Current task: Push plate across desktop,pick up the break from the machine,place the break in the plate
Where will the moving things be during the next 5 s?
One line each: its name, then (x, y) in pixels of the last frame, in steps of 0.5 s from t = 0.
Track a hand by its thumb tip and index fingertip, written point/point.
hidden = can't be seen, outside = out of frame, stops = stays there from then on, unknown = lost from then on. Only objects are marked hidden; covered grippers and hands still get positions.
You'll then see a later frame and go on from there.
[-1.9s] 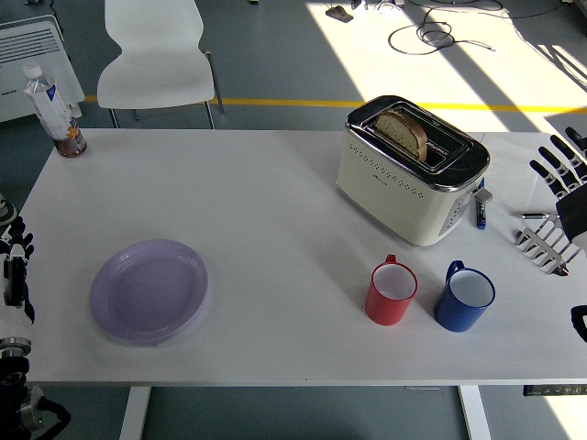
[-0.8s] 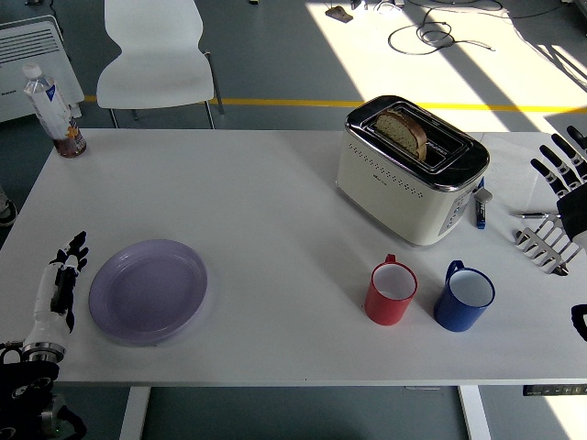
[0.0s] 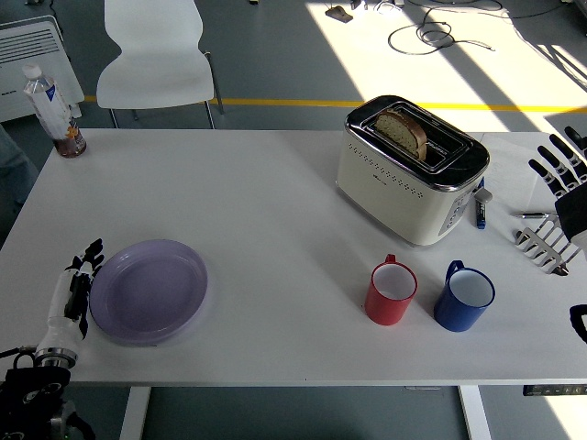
purple plate: (149, 291) (159, 291) (175, 293) (195, 302) (215, 315) (224, 320) (232, 325) (235, 326) (246, 328) (256, 331) (259, 332)
left robot hand: (77, 259)/(99, 240) (88, 262)/(112, 244) (106, 264)/(130, 246) (126, 267)/(152, 250) (146, 271)/(174, 255) (154, 272)/(182, 257) (166, 269)/(191, 256) (175, 260)/(198, 249) (185, 259)/(209, 249) (194, 258)/(218, 251) (198, 258)/(221, 250)
right robot hand: (581, 142)/(567, 128) (580, 142)/(565, 128) (578, 142)/(563, 128) (577, 142)/(562, 128) (575, 142)/(561, 129) (575, 142)/(560, 129) (574, 142)/(559, 129) (573, 142)/(558, 129) (574, 143)/(559, 129) (574, 144)/(559, 131) (572, 146)/(556, 134)

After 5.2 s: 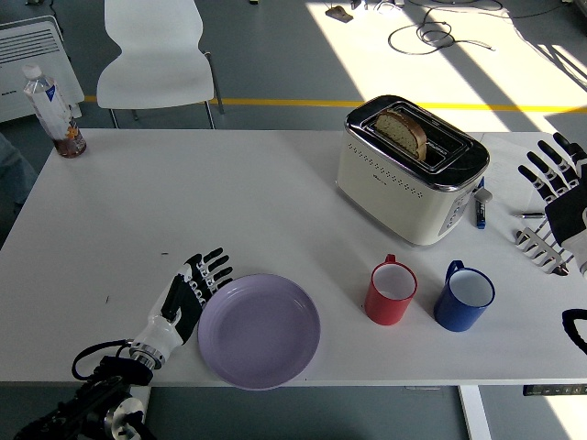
left robot hand: (198, 257)/(221, 249) (204, 253)/(228, 247) (200, 238)/(224, 232) (147, 202)/(171, 191) (51, 179)/(81, 163) (14, 183)/(45, 164) (5, 185)/(36, 166) (16, 191)/(47, 173) stops
right robot hand: (571, 147)/(555, 135) (570, 145)/(553, 133) (570, 139)/(555, 127) (569, 118)/(555, 105) (526, 79)/(527, 56) (446, 93)/(467, 49) (400, 122)/(417, 71) (393, 139)/(409, 97) (390, 139)/(403, 104) (394, 132)/(402, 107) (393, 132)/(398, 108)

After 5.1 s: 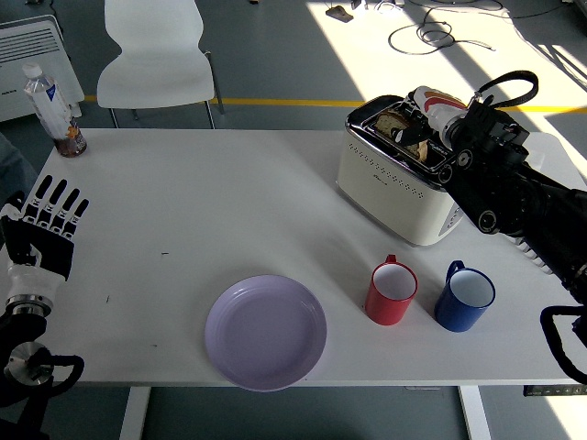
slice of bread: (400, 146) (401, 144) (401, 139) (392, 108) (366, 79) (319, 113) (295, 212) (294, 281) (283, 296) (287, 293) (282, 296)
left robot hand: (20, 193)/(50, 177) (24, 198)/(54, 182) (24, 197)/(54, 180) (22, 195)/(52, 178) (20, 194)/(50, 177) (18, 194)/(48, 177) (11, 192)/(42, 174) stops
right robot hand: (393, 132)/(397, 108) (397, 130)/(398, 107) (398, 122)/(397, 104) (384, 87)/(386, 67) (357, 53)/(358, 30) (311, 81)/(310, 59) (282, 178)/(280, 161) (278, 248)/(276, 232) (269, 264)/(264, 247) (277, 262)/(271, 247) (273, 262)/(256, 248)

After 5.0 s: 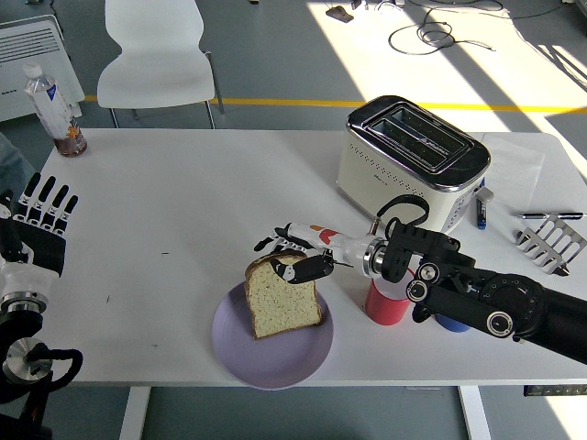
right robot hand: (273, 262)/(256, 248) (259, 245)/(246, 203) (277, 186)/(267, 143) (465, 59)/(456, 22) (585, 137)/(581, 119) (576, 150)/(585, 133) (575, 162)/(585, 149) (579, 165)/(585, 153) stops

